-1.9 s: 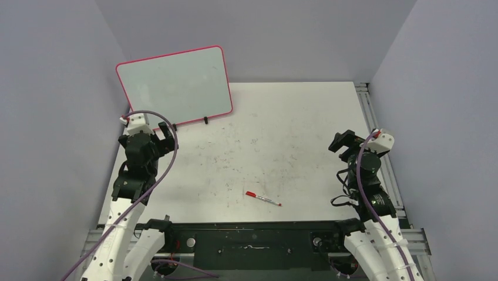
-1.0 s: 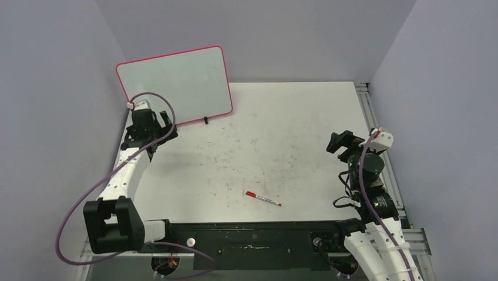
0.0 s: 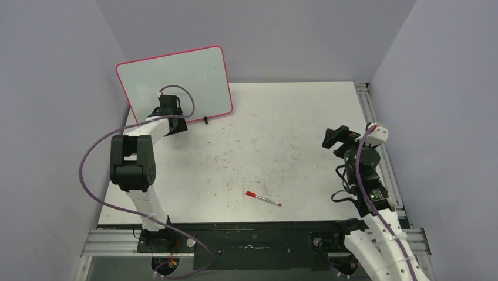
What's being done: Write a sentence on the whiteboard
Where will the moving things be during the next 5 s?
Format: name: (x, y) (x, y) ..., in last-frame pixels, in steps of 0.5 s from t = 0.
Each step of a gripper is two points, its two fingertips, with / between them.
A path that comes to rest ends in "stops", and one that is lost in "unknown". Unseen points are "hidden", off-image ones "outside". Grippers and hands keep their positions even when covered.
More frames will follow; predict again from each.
red-framed whiteboard: (177, 88) (177, 88) (177, 88) (177, 88) (177, 88) (179, 90) (183, 96) (187, 103) (190, 111) (192, 114) (193, 116)
robot's left gripper: (171, 132)/(181, 130) (171, 130)/(179, 128) (169, 130)/(176, 128) (173, 128)/(175, 127) (175, 128)/(177, 127) (179, 131)/(182, 130) (182, 136)/(185, 135) (184, 145)/(187, 145) (186, 153)/(189, 153) (191, 157)/(194, 157) (195, 159)/(198, 159)

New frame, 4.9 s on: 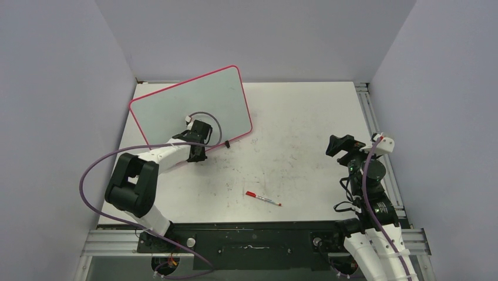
white marker pen: (264, 199) (264, 199) (264, 199) (264, 199) (264, 199) (264, 199) (264, 197) (261, 193) (258, 189) stops
robot's left gripper: (195, 159)/(198, 159) (196, 165)/(203, 165) (193, 164)/(212, 167) (227, 169)/(239, 187) (250, 180)/(254, 197) (260, 189)/(262, 203) (262, 190)/(264, 198) (262, 188)/(264, 192) (254, 187)/(257, 191) (247, 183)/(257, 191) (242, 189)/(250, 195)
robot's right gripper: (332, 136)/(354, 144) (332, 136)/(354, 144) (332, 138)/(354, 146) (330, 137)/(354, 142) (326, 144)/(349, 147) (327, 146)/(350, 149) (326, 146)/(349, 150) (326, 148)/(349, 151) (324, 149)/(346, 152) stops

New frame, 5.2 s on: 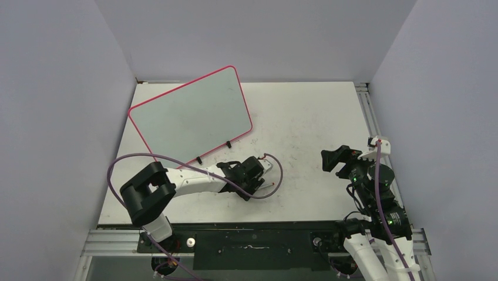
white marker pen: (258, 189) hidden hidden (253, 174) (253, 187) (256, 189) (260, 190) (262, 176) (265, 157) (255, 161) (251, 165)
red marker cap: hidden hidden hidden hidden hidden hidden hidden hidden (255, 150) (244, 159) (239, 163)
robot's left gripper: (244, 189)/(249, 195) (248, 191)/(249, 192) (243, 180)/(244, 181) (243, 182)/(244, 184) (249, 192)/(249, 193) (250, 194)/(250, 196) (251, 195)/(251, 197) (239, 170)/(248, 189) (239, 155)/(241, 168) (243, 160)/(242, 173) (243, 163)/(242, 172)
robot's right gripper: (323, 151)/(345, 154) (321, 151)/(343, 155) (299, 157)/(318, 157) (277, 171)/(286, 167) (264, 184)/(269, 179) (260, 189)/(263, 186) (258, 191)/(260, 189) (264, 178)/(265, 176) (277, 155)/(278, 153) (260, 162)/(261, 160) (255, 166)/(256, 164)

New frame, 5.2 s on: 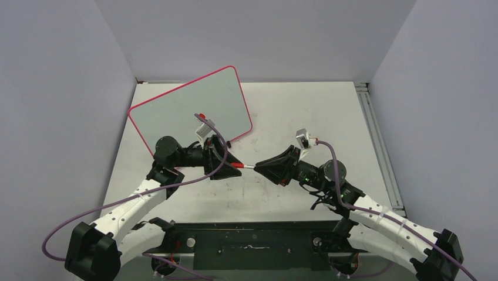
white marker pen: (249, 167) (250, 170) (253, 173) (269, 164) (288, 155) (287, 156) (287, 158) (286, 158) (285, 157) (281, 155) (277, 156)
red marker cap: (237, 165) (237, 168) (238, 171) (233, 166) (229, 161) hidden hidden (223, 200) stops
robot's left gripper: (243, 164)/(242, 171) (242, 167)/(242, 169) (243, 170)/(243, 172) (240, 167)/(240, 170) (233, 160)/(234, 161) (225, 193)/(227, 193) (219, 197)/(222, 196) (211, 196)/(221, 194) (191, 179)/(204, 174) (196, 169)/(207, 165) (195, 164)/(205, 160)
robot's right gripper: (255, 167)/(256, 164) (254, 169)/(254, 166) (258, 172)/(259, 169) (265, 168)/(267, 165) (292, 155)/(295, 152) (288, 156)/(291, 154) (287, 157)/(290, 155) (286, 157)/(288, 155) (286, 156)/(288, 154) (282, 155)/(284, 153) (277, 155)/(280, 153)

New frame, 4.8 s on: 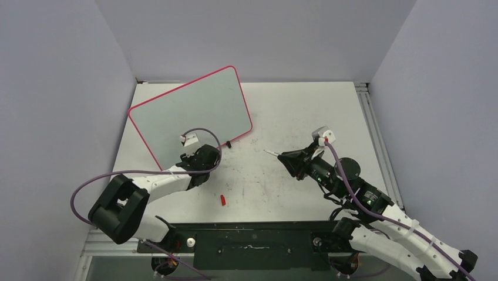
red-framed whiteboard: (193, 119) (193, 119) (193, 119) (193, 119) (194, 120) (198, 123) (201, 127) (204, 130) (206, 130) (211, 129) (219, 129)
robot's left gripper: (196, 166)/(206, 162) (196, 163)/(203, 160) (194, 161)/(199, 158) (196, 159)/(199, 158) (199, 161)/(202, 160) (204, 164)/(207, 163) (205, 169)/(208, 168) (205, 172)/(208, 171) (209, 171)/(212, 170) (216, 170)/(219, 170) (222, 170)/(226, 170)

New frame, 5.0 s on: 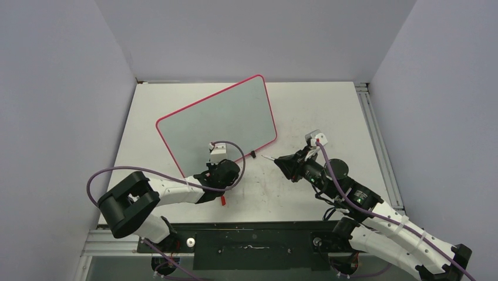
white marker pen: (276, 160) (276, 160) (276, 161) (278, 158) (274, 154) (255, 149) (220, 147) (200, 145) (192, 137) (189, 135) (186, 134)
robot's left gripper: (223, 170)/(226, 170) (226, 172)/(240, 173) (226, 170)/(246, 173) (206, 127)/(226, 131) (160, 109)/(180, 107) (152, 130)/(167, 124) (161, 132)/(168, 130) (160, 131)/(165, 130) stops
robot's right gripper: (276, 159)/(278, 158) (276, 159)/(279, 158) (276, 160)/(279, 159) (279, 159)/(282, 158) (276, 155)/(278, 153) (254, 146)/(257, 145) (217, 145)/(219, 143) (198, 143)/(201, 141) (190, 135)/(193, 133) (185, 133)/(187, 130) (183, 133)/(186, 131)

